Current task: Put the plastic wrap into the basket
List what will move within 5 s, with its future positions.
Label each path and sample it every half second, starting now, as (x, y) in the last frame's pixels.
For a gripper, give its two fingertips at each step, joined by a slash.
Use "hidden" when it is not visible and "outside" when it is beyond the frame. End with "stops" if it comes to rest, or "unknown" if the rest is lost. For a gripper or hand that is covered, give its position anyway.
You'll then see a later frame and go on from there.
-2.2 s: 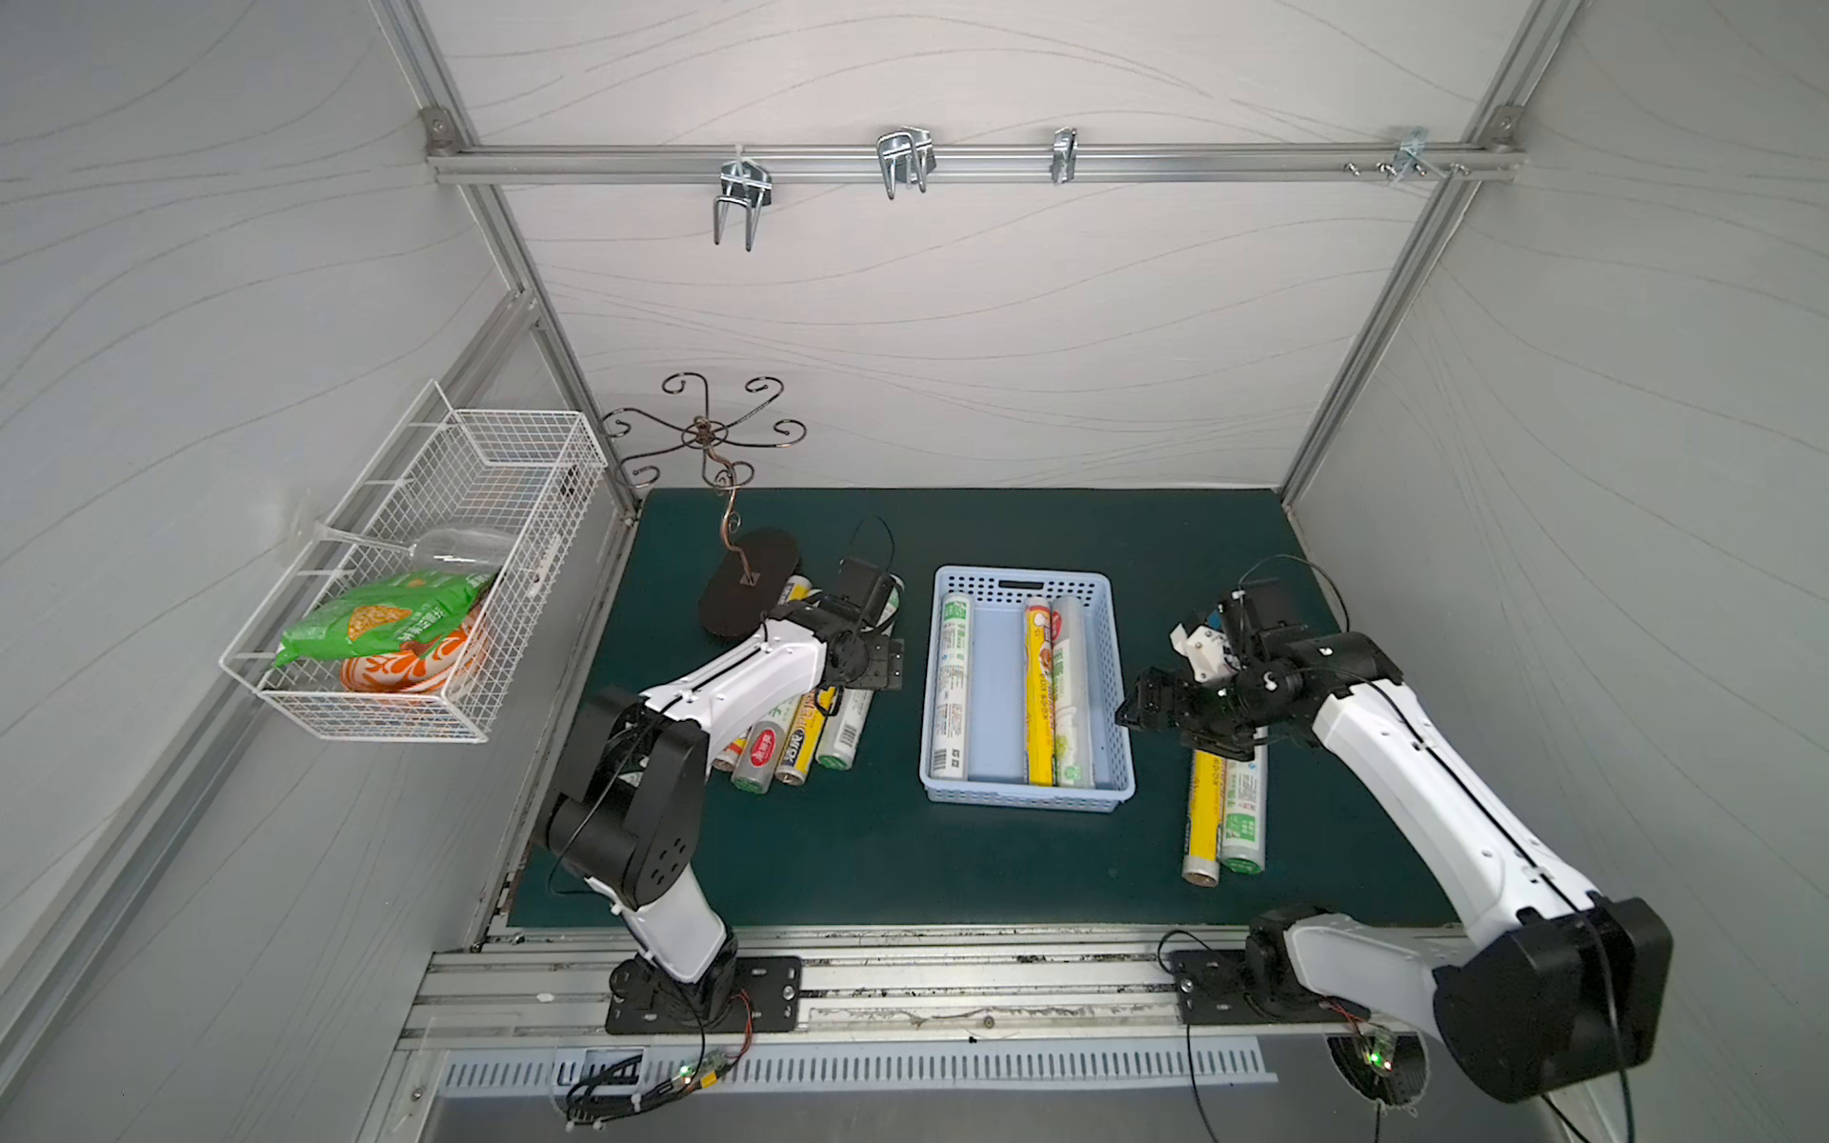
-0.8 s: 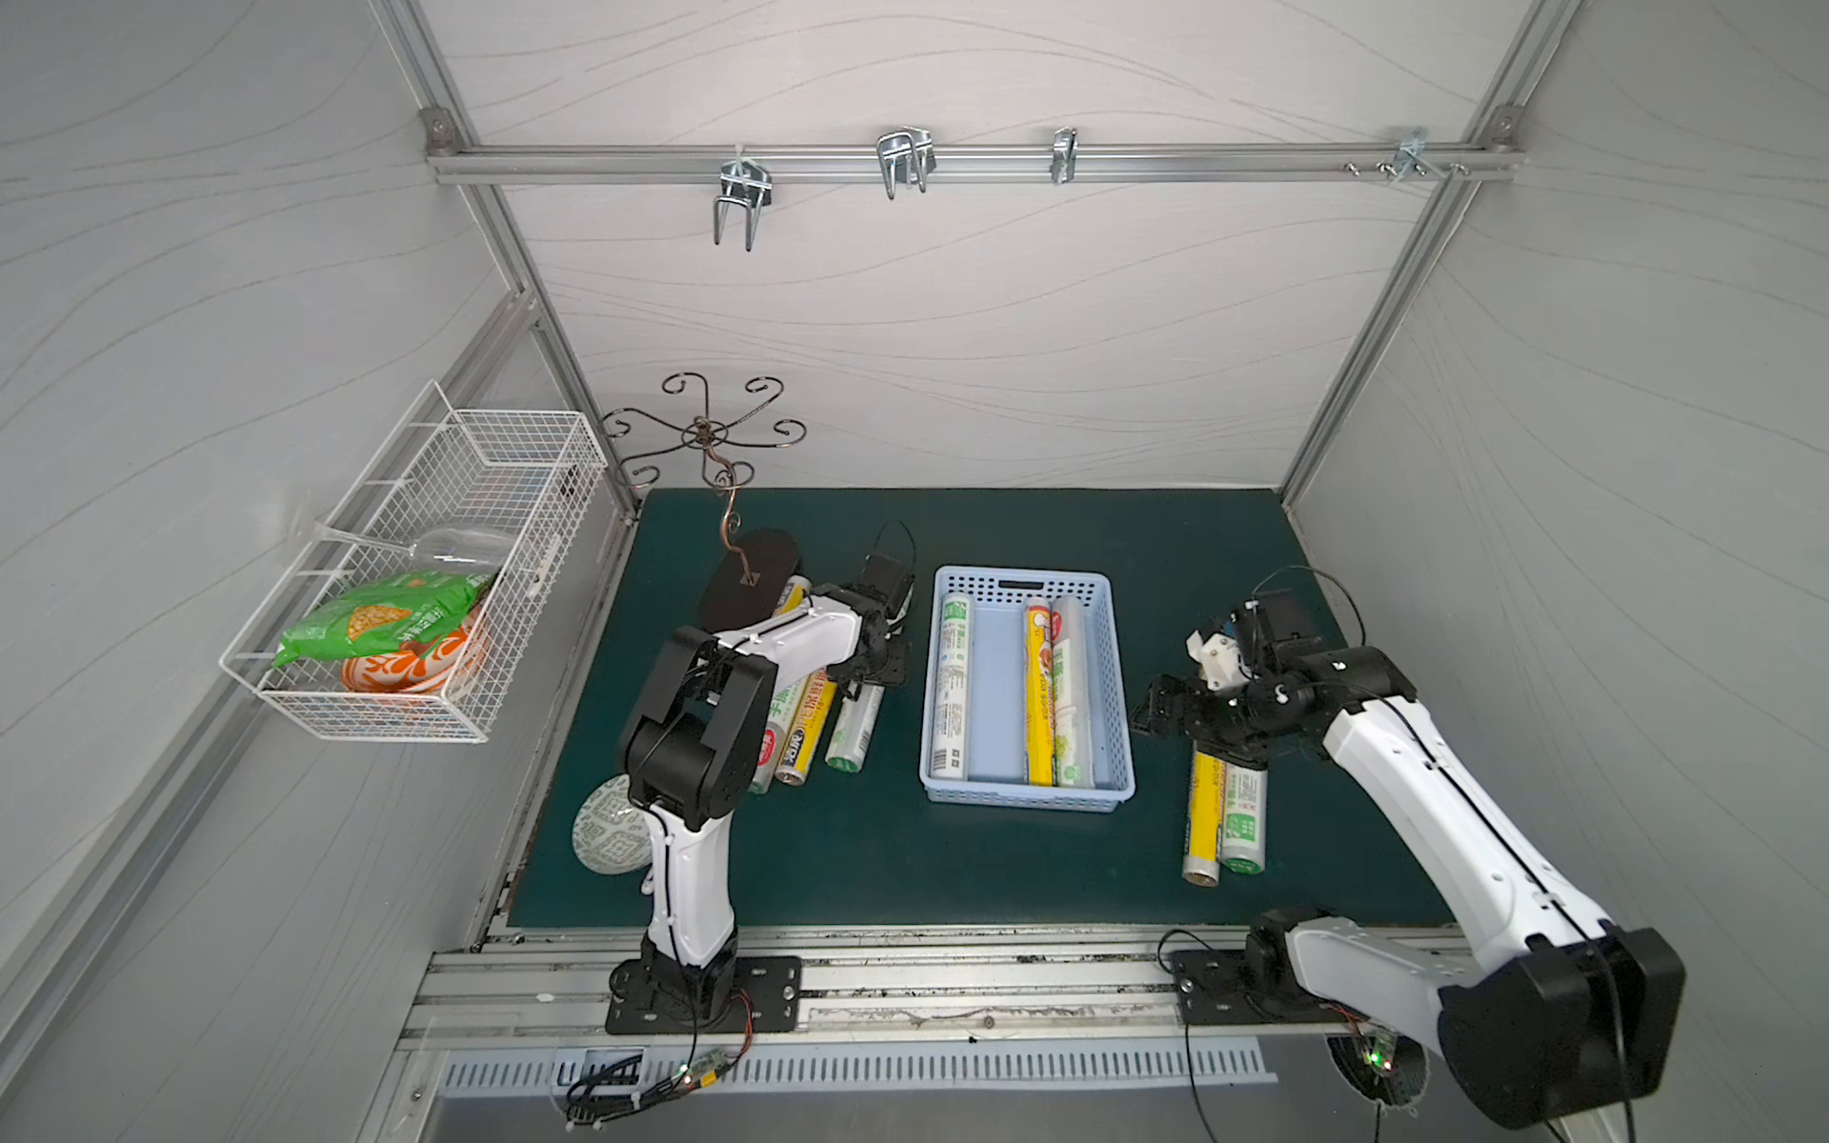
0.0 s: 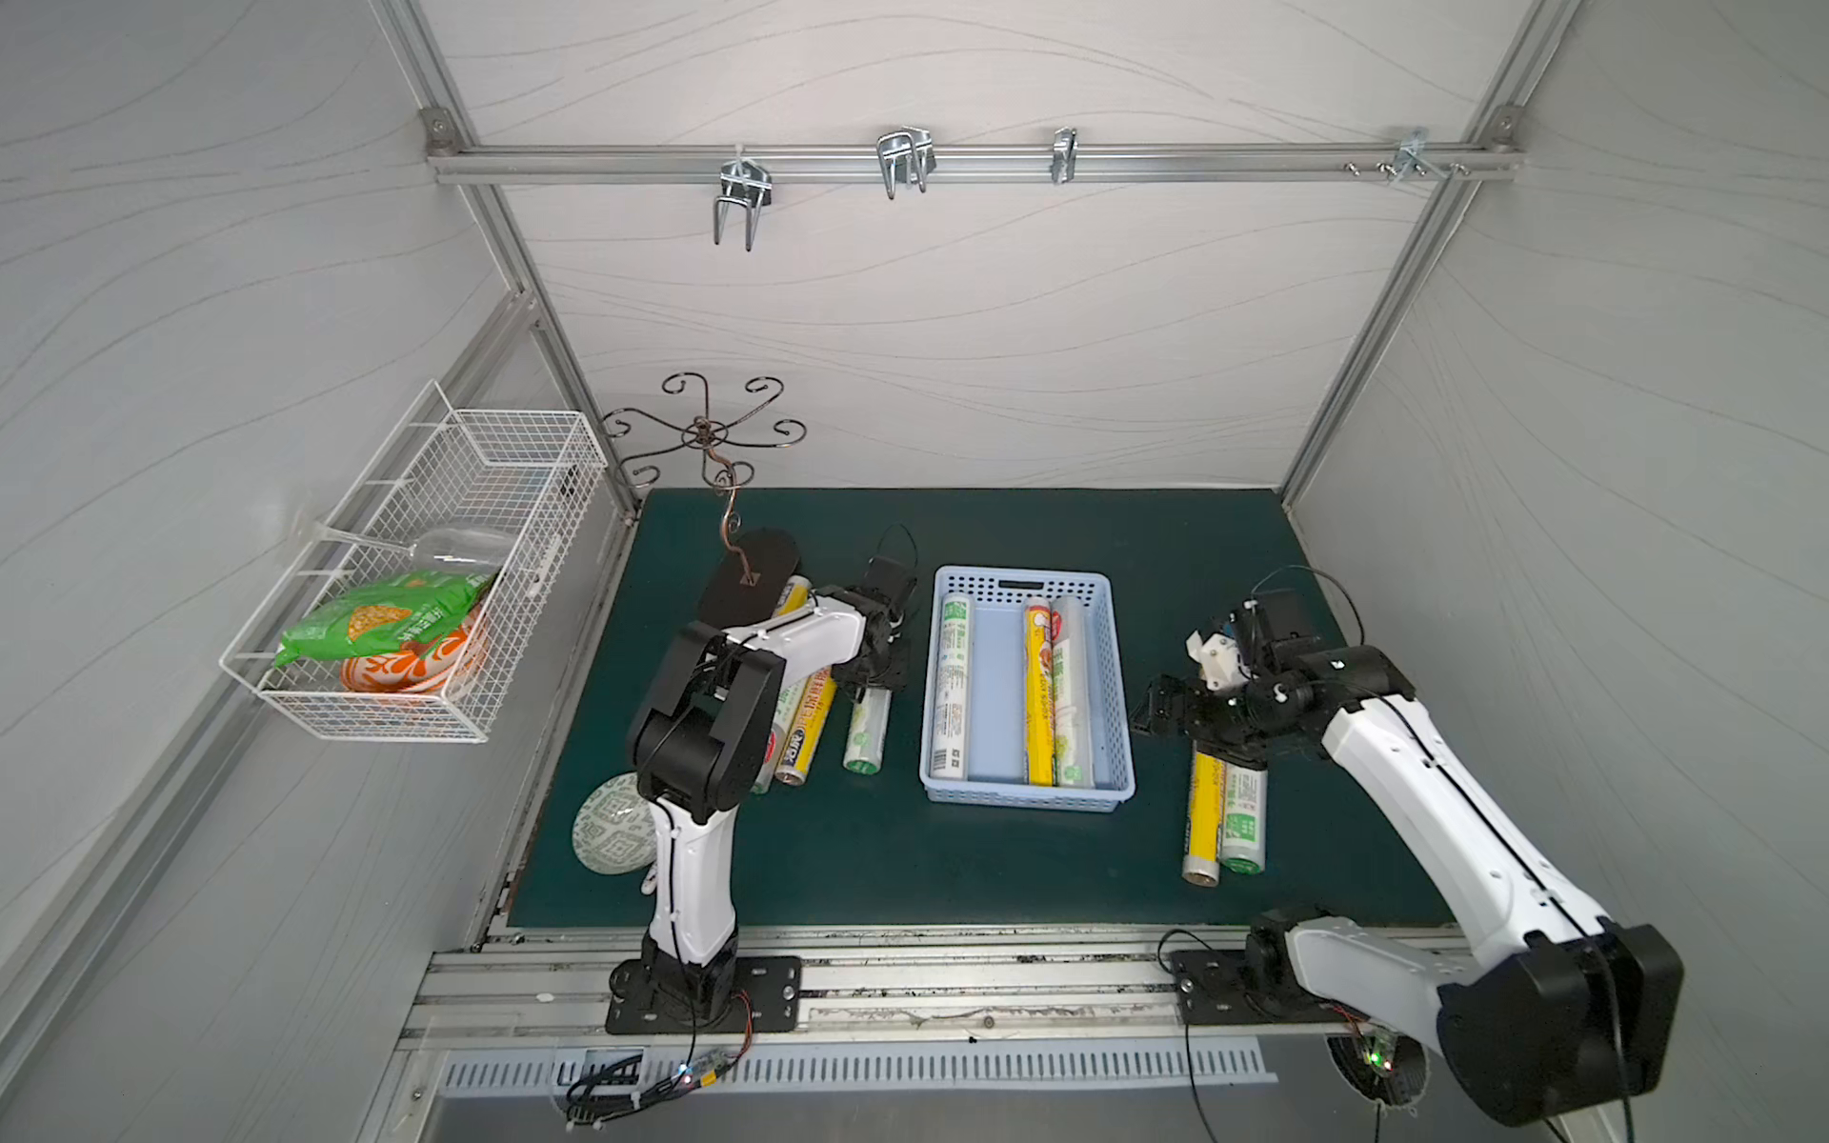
green and white plastic wrap roll: (874, 677) (880, 662) (913, 649) (968, 661) (987, 677) stops
robot's left gripper: (865, 677)/(898, 679) (863, 661)/(898, 660) (903, 647)/(939, 644) (969, 664)/(1006, 661) (979, 669)/(1014, 666) (978, 685)/(1013, 683) (981, 693)/(1016, 692) (977, 693)/(1019, 692) (974, 663)/(1022, 662) (956, 624)/(1014, 626) (868, 632)/(935, 632)

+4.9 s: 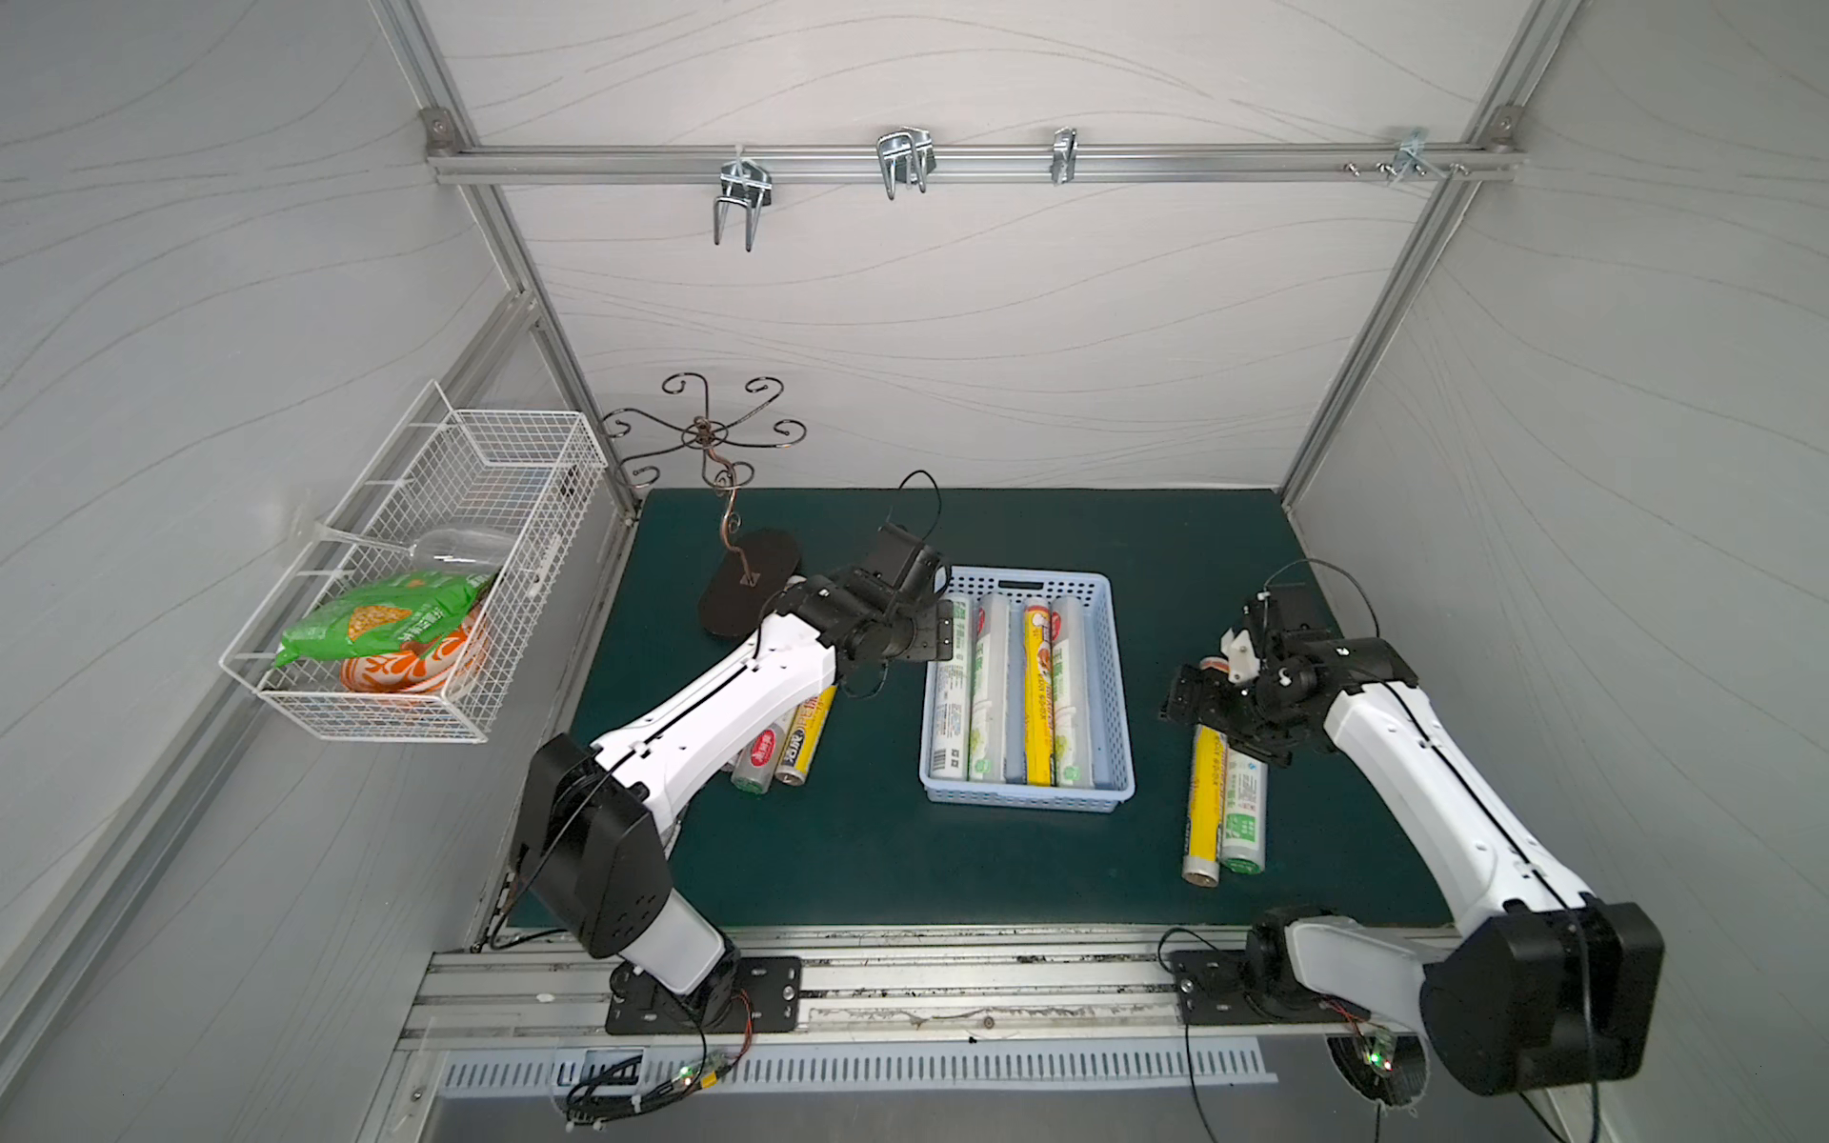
yellow plastic wrap roll: (1206, 766) (1206, 766) (1204, 766) (1194, 764) (1183, 758) (1166, 753) (1167, 734) (1176, 693) (1168, 649) (1109, 629) (1060, 637)
green and white plastic wrap roll: (1243, 760) (1243, 760) (1250, 762) (1243, 758) (1233, 755) (1227, 752) (1217, 750) (1202, 747) (1183, 740) stops
robot's left gripper: (879, 630)/(944, 631) (826, 645)/(902, 643) (813, 653)/(889, 650) (812, 653)/(888, 649) (813, 653)/(889, 650) (813, 656)/(888, 652) (813, 656)/(888, 652) (812, 655)/(888, 651) (807, 653)/(884, 649) (798, 651)/(876, 646) (790, 655)/(868, 650)
robot's right gripper: (1161, 713)/(1230, 743) (1162, 731)/(1231, 762) (1159, 736)/(1226, 768) (1154, 738)/(1214, 767) (1144, 748)/(1198, 772) (1145, 748)/(1180, 762) (1144, 738)/(1172, 749) (1161, 690)/(1190, 699) (1147, 643)/(1177, 652) (1089, 624)/(1117, 633) (1039, 631)/(1066, 640)

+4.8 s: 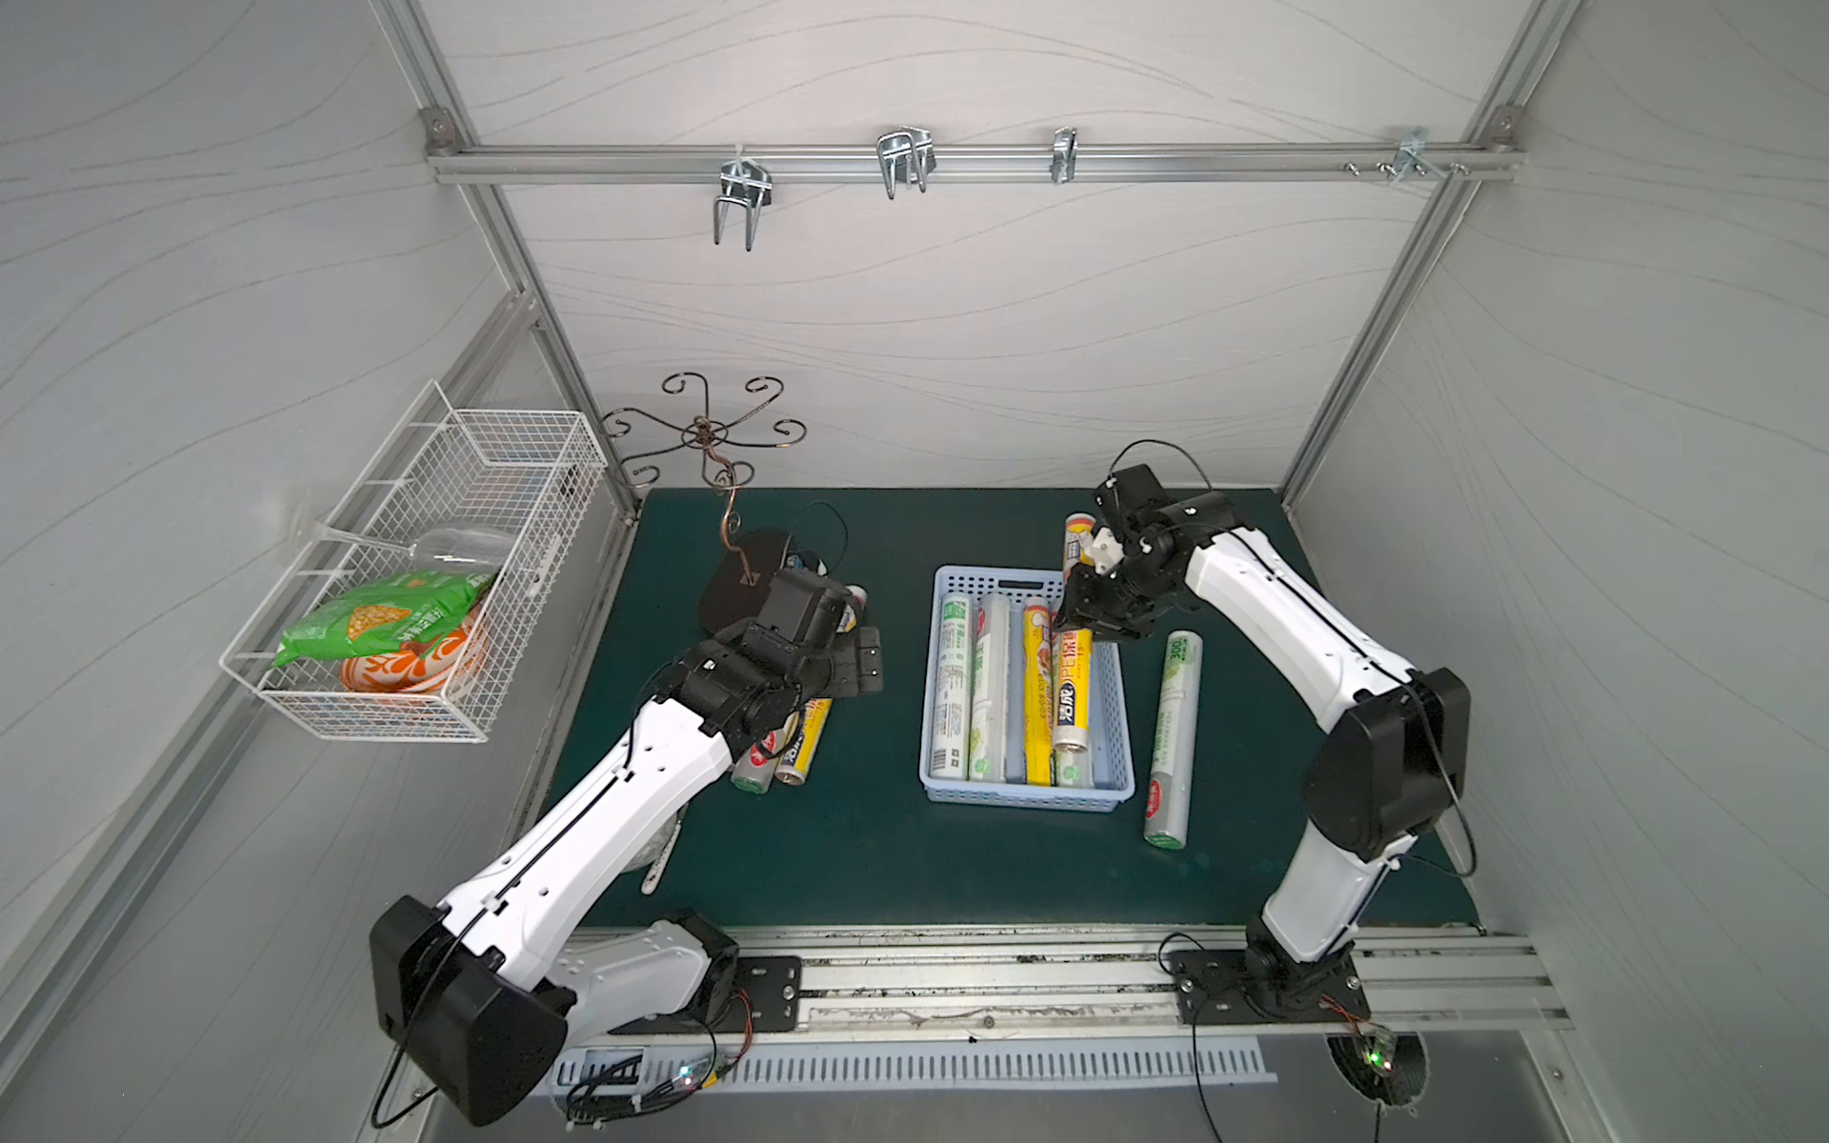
yellow plastic wrap roll: (1075, 629) (1037, 649) (1030, 663) (1022, 677) stops
robot's left gripper: (791, 654)/(870, 649) (789, 658)/(867, 653) (789, 662)/(867, 657) (789, 662)/(867, 657) (792, 663)/(870, 658) (795, 664)/(872, 659) (796, 665)/(870, 660) (787, 668)/(859, 660) (789, 680)/(857, 672) (803, 694)/(868, 686) (809, 692)/(873, 685)
robot's right gripper: (1056, 628)/(1083, 636) (1019, 647)/(1046, 655) (1007, 672)/(1034, 679) (1005, 678)/(1041, 685) (1009, 671)/(1041, 677) (1009, 671)/(1041, 676) (1034, 670)/(1079, 673) (1083, 691)/(1148, 695) (1121, 715)/(1191, 726) (1132, 728)/(1204, 740) (1133, 728)/(1205, 739)

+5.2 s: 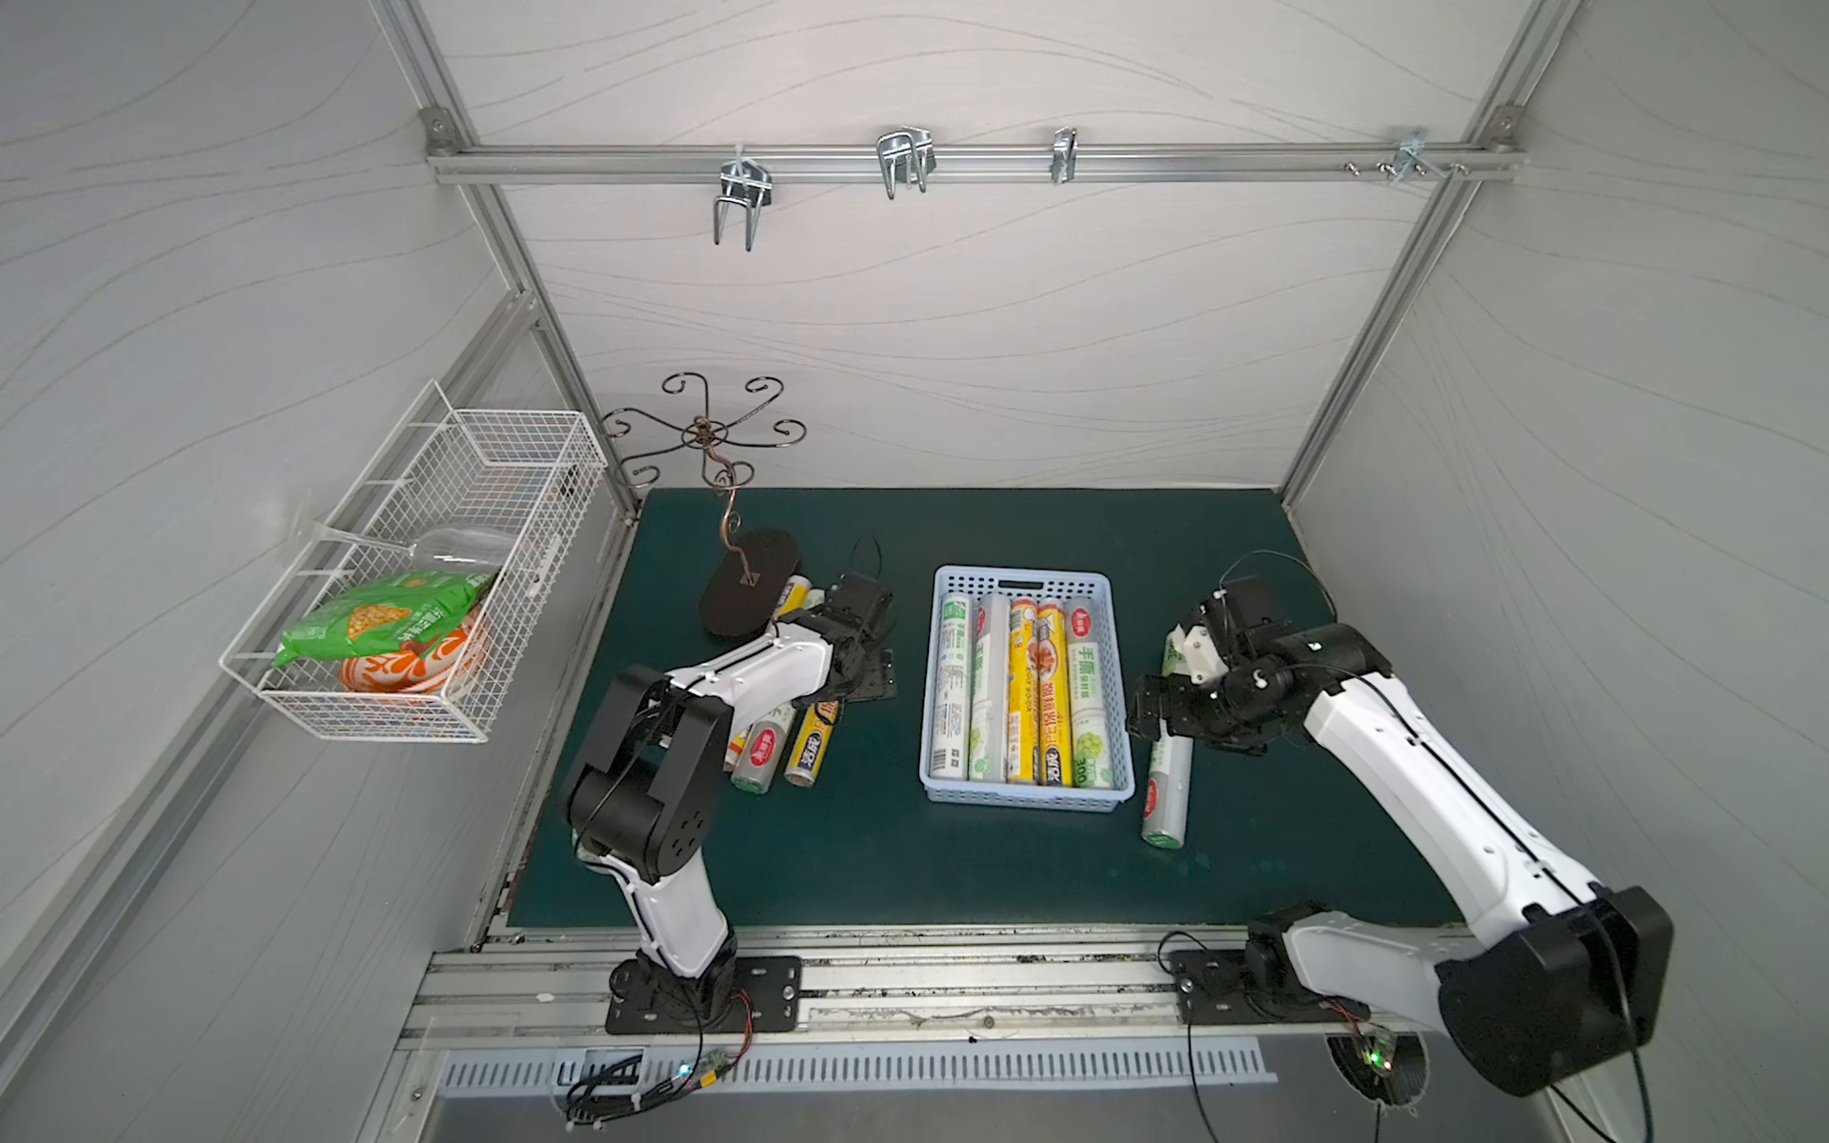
yellow plastic wrap roll: (829, 689) (829, 689) (848, 691) (856, 694) (863, 694) (866, 674) (917, 630) (964, 634) (977, 660) (977, 673) (974, 677)
robot's left gripper: (817, 689)/(879, 683) (815, 688)/(877, 687) (835, 693)/(884, 691) (844, 697)/(882, 696) (854, 697)/(882, 697) (855, 674)/(885, 673) (907, 634)/(939, 632) (957, 645)/(988, 643) (968, 671)/(998, 670) (967, 679)/(997, 678) (956, 684)/(993, 683)

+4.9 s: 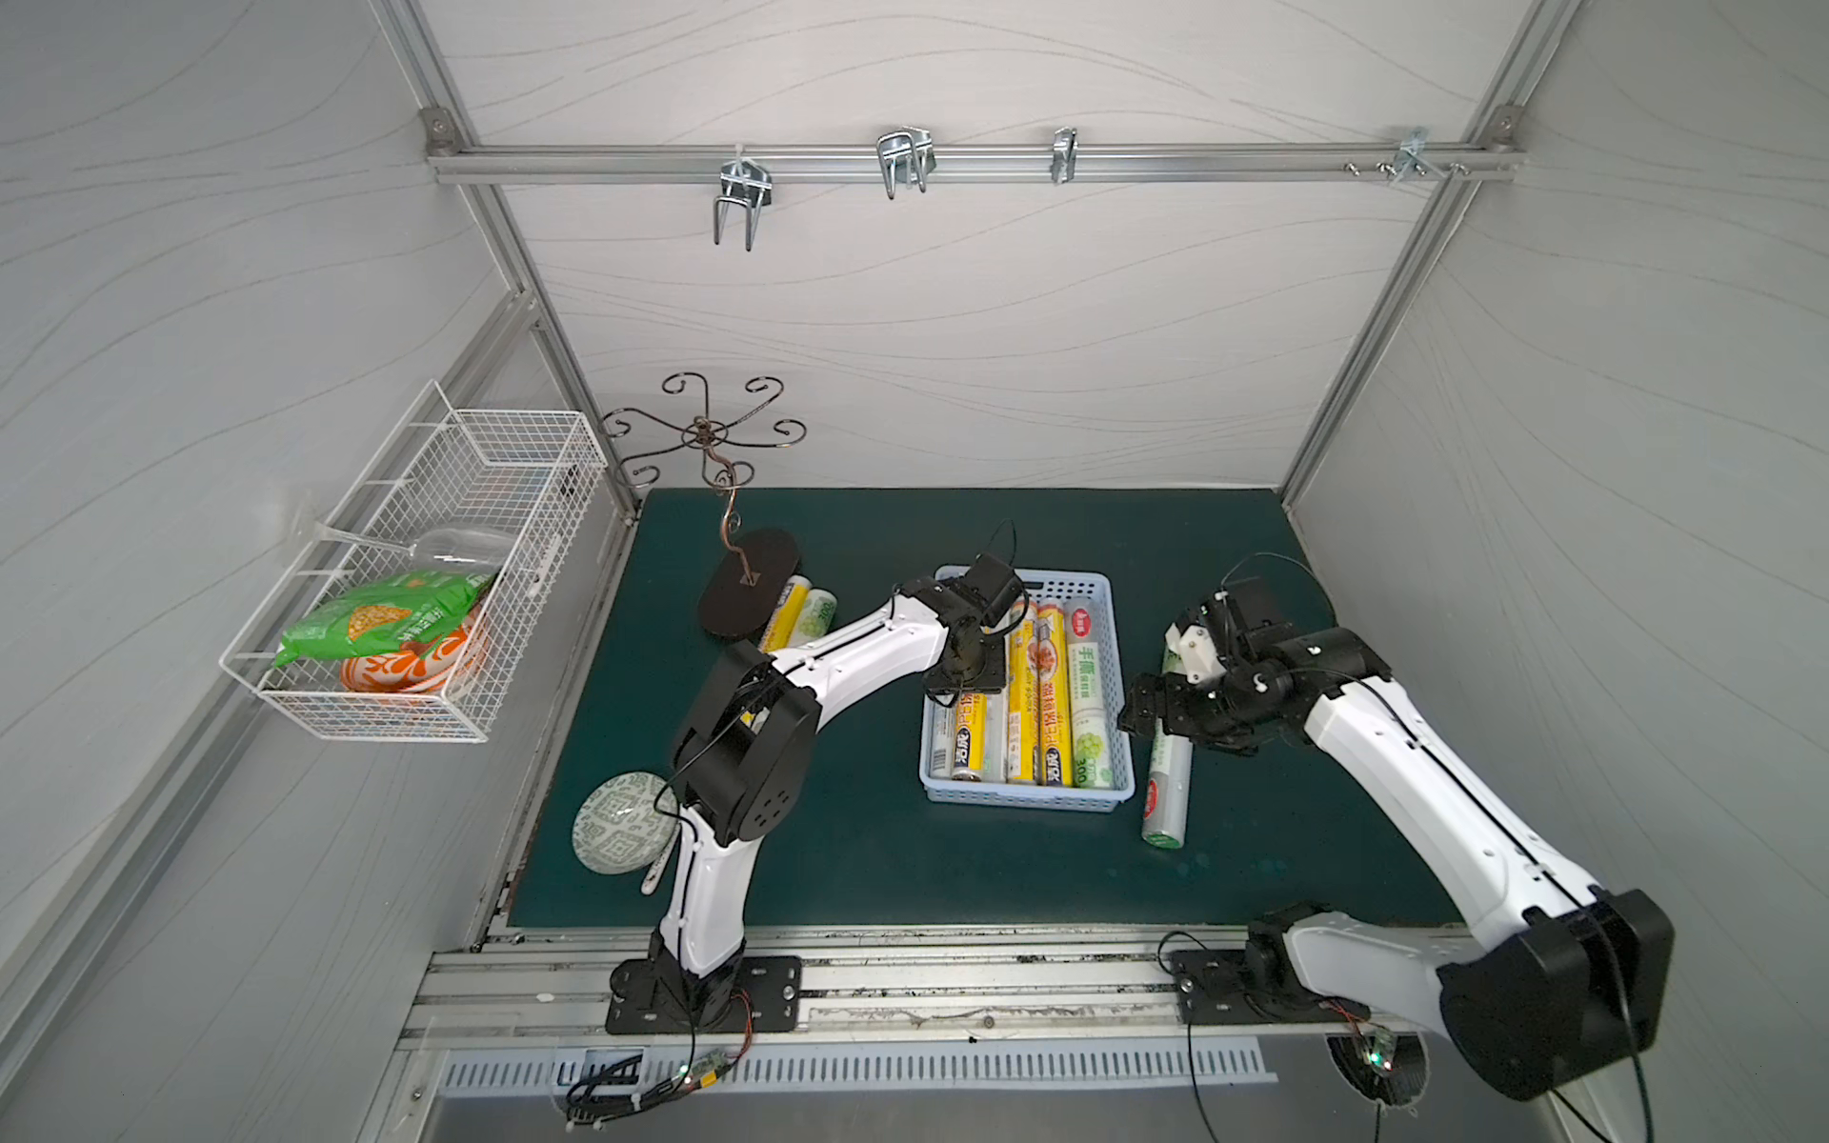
green and white plastic wrap roll: (1172, 737) (1172, 737) (1172, 737) (1172, 737) (1172, 737) (1172, 737) (1169, 737) (1178, 712) (1149, 646) (1126, 658) (1103, 671)
robot's left gripper: (961, 683)/(991, 683) (948, 670)/(1000, 670) (908, 643)/(978, 646) (826, 669)/(903, 665) (811, 735)/(885, 730) (789, 723)/(865, 721) (782, 721)/(857, 719) (765, 718)/(842, 715) stops
robot's right gripper: (1120, 723)/(1189, 737) (1121, 723)/(1191, 737) (1134, 716)/(1206, 734) (1155, 705)/(1226, 728) (1140, 707)/(1207, 731) (1139, 725)/(1198, 745) (1150, 734)/(1185, 746) (1157, 710)/(1194, 721) (1127, 648)/(1165, 655) (1076, 654)/(1111, 661) (1058, 660)/(1092, 666)

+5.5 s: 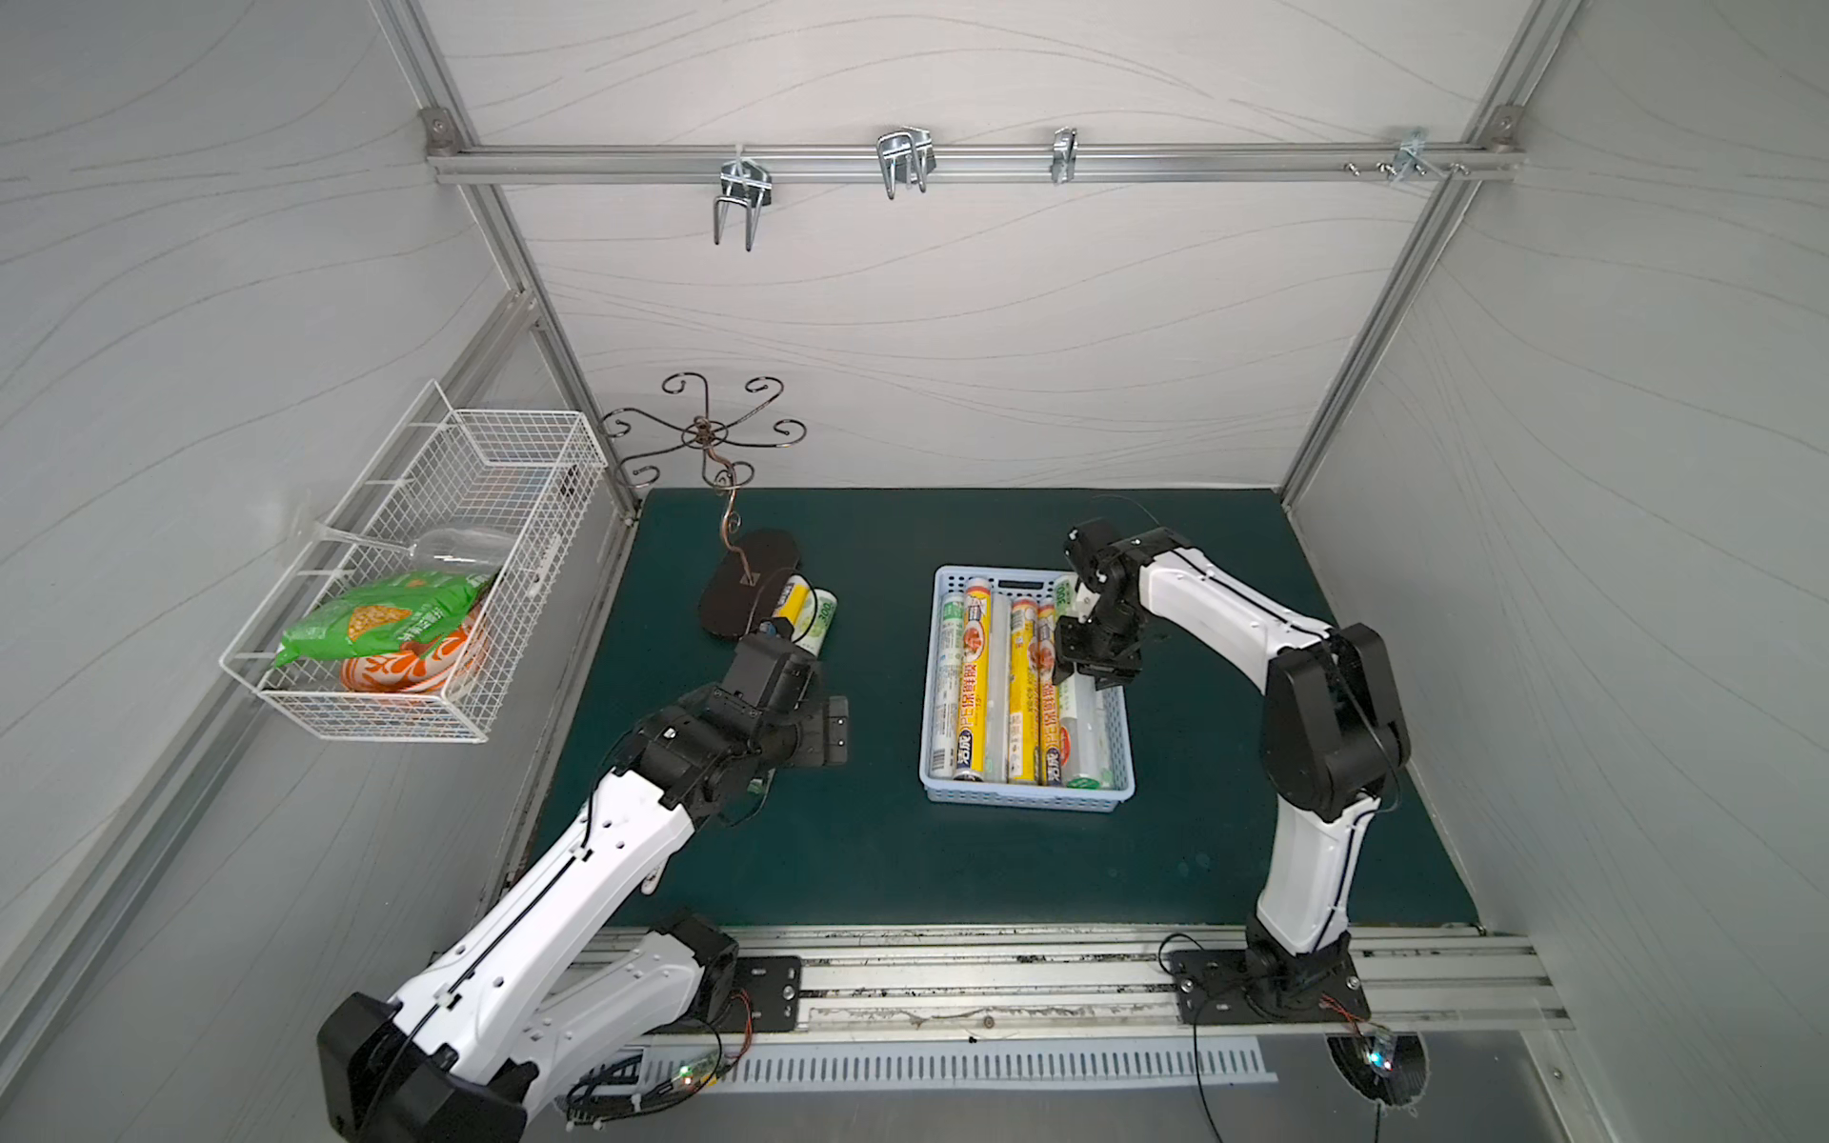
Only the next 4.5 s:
green plastic wrap roll with red logo: (786, 689) (786, 689) (786, 689) (786, 689) (786, 689) (788, 691) (818, 694) (838, 695) (845, 697) (881, 692)
robot's left gripper: (765, 723)/(842, 720) (766, 724)/(843, 721) (764, 709)/(839, 703) (775, 666)/(844, 648) (765, 685)/(826, 661) (771, 692)/(830, 671) (803, 692)/(864, 683) (819, 705)/(866, 698) (830, 710)/(865, 706) (861, 706)/(899, 705)
robot's right gripper: (1055, 681)/(1089, 687) (1056, 673)/(1104, 681) (1073, 682)/(1132, 691) (1103, 711)/(1165, 723) (1102, 712)/(1162, 726) (1101, 713)/(1161, 727) (1096, 714)/(1154, 731) (1098, 712)/(1157, 728) stops

